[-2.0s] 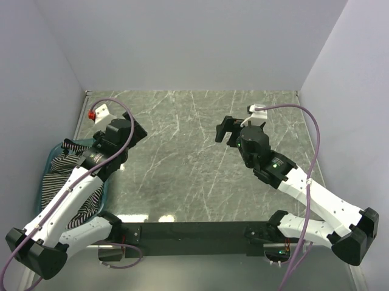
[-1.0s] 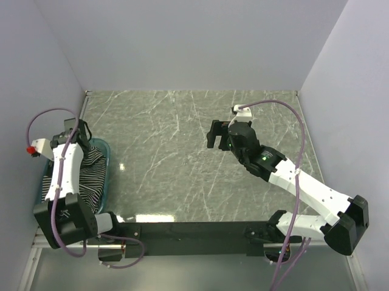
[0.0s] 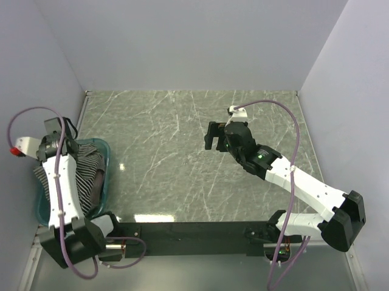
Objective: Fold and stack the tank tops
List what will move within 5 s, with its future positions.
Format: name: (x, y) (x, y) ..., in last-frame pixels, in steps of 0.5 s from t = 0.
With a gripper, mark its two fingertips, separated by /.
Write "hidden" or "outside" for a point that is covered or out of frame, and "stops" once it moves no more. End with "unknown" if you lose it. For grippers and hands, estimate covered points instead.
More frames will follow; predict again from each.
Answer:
black-and-white striped tank top: (71, 176) (70, 155) (78, 139) (82, 148) (87, 162) (87, 164) (87, 163) (79, 149) (110, 126) (186, 120) (213, 147)
pink tank top: (84, 185) (86, 180) (92, 176) (87, 180) (80, 184) (78, 185) (77, 184) (79, 182) (80, 179) stops
robot's left gripper: (64, 161)/(64, 161) (78, 108)/(78, 108) (75, 109)/(75, 109) (20, 106)/(20, 106) (60, 134)/(61, 131) (75, 149)/(83, 136) (92, 161)/(98, 152) (82, 137)/(82, 137) (107, 85)/(107, 85) (184, 97)/(184, 97) (167, 147)/(179, 143)
robot's right gripper: (206, 137)/(226, 137) (207, 129)/(228, 130) (206, 127)/(227, 128) (206, 127)/(227, 128) (206, 128)/(227, 128) (204, 130)/(225, 130) (205, 136)/(225, 136) (205, 136)/(225, 137) (208, 122)/(229, 124) (230, 107)/(252, 113) (224, 140)/(244, 145)

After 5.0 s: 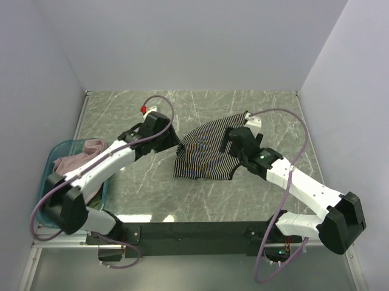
black-and-white striped tank top: (215, 149) (215, 149) (215, 149) (216, 145) (227, 140) (245, 137) (249, 128) (246, 129) (243, 130) (238, 128) (229, 123)
robot's left gripper: (168, 147)/(180, 142) (176, 173)/(180, 171) (176, 172)/(181, 170) (179, 168)/(186, 166) (198, 172)/(205, 171) (210, 173)/(219, 174) (225, 157)/(239, 160) (235, 127)/(252, 129) (237, 115)/(253, 115) (220, 117)/(227, 116) (212, 116)/(214, 115)
robot's right gripper: (224, 143)/(244, 147) (228, 173)/(242, 178) (228, 175)/(232, 176) (236, 154)/(236, 154) (251, 114)/(251, 114) (258, 93)/(258, 93) (265, 81)/(265, 81) (261, 85)/(261, 85) (260, 86)/(260, 86) (262, 86)/(262, 86) (264, 85)/(264, 85)

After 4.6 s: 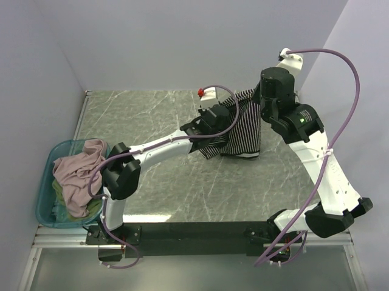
black-and-white striped tank top: (234, 126) (227, 121) (216, 110) (207, 104) (197, 130) (194, 138) stops
robot's left gripper: (216, 116)/(221, 115) (207, 118)/(209, 117) (186, 93)/(186, 93) (177, 81)/(177, 81) (162, 149)/(176, 146) (160, 164)/(168, 160) (163, 174)/(168, 170) (162, 178)/(167, 175) (158, 174)/(162, 171) (150, 171)/(154, 167) (149, 170)/(152, 167)
robot's right gripper: (262, 86)/(262, 86) (267, 84)/(267, 84) (258, 68)/(258, 68) (254, 62)/(254, 62) (244, 140)/(258, 145) (240, 145)/(252, 150) (256, 134)/(263, 139) (253, 134)/(259, 139) (253, 138)/(257, 140) (254, 139)/(254, 139) (264, 130)/(264, 130)

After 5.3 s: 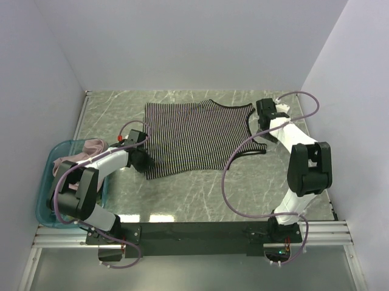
black-and-white striped tank top: (196, 137) (195, 139) (194, 139) (194, 139) (194, 139) (194, 141) (195, 144) (196, 145) (196, 141) stops
robot's left gripper: (149, 169)/(153, 166) (143, 171)/(153, 164) (138, 176)/(143, 172) (141, 185)/(146, 180) (144, 179)/(144, 179) (141, 178)/(141, 178) (140, 183)/(140, 183) (144, 166)/(144, 166) (142, 153)/(142, 153) (144, 142)/(144, 142) (143, 143)/(143, 143)
robot's right gripper: (266, 137)/(275, 141) (252, 141)/(262, 146) (224, 164)/(233, 167) (221, 166)/(230, 169) (221, 171)/(227, 173) (224, 170)/(224, 170) (225, 176)/(225, 176) (225, 165)/(225, 165) (224, 148)/(224, 148) (223, 142)/(223, 142) (222, 138)/(222, 138)

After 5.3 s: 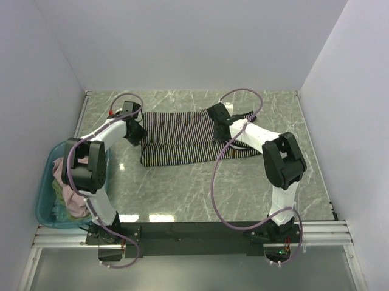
black-and-white striped tank top: (196, 138) (196, 138) (197, 137) (200, 135) (205, 136) (201, 141) (196, 146) (193, 149) stops
robot's left gripper: (141, 143)/(145, 139) (141, 138)/(147, 134) (153, 162)/(155, 160) (167, 164)/(168, 163) (184, 172)/(185, 171) (172, 179)/(173, 178) (152, 177)/(153, 176) (156, 165)/(159, 162) (138, 131)/(140, 129) stops
robot's right gripper: (221, 138)/(223, 138) (220, 135)/(230, 136) (223, 156)/(231, 158) (235, 148)/(243, 152) (242, 141)/(250, 145) (243, 149)/(251, 153) (236, 133)/(246, 138) (237, 133)/(246, 138) (217, 102)/(224, 104) (201, 108)/(210, 109) (197, 114)/(205, 115)

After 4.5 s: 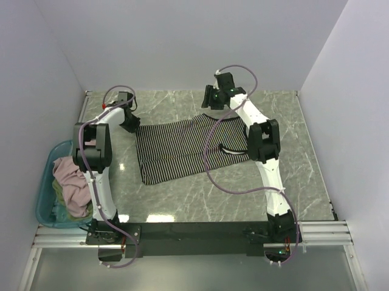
robot's left gripper: (136, 131)/(138, 129) (136, 131)/(139, 128) (136, 131)/(140, 127) (135, 127)/(138, 123) (135, 125)/(139, 121) (139, 123)/(142, 120) (142, 121)/(142, 121) (140, 121)/(140, 121) (140, 117)/(140, 117) (141, 121)/(142, 119) (140, 125)/(142, 121)
robot's right gripper: (201, 108)/(210, 109) (197, 114)/(205, 115) (202, 116)/(202, 116) (208, 117)/(208, 117) (206, 104)/(208, 104) (205, 106)/(208, 107) (206, 108)/(208, 109) stops

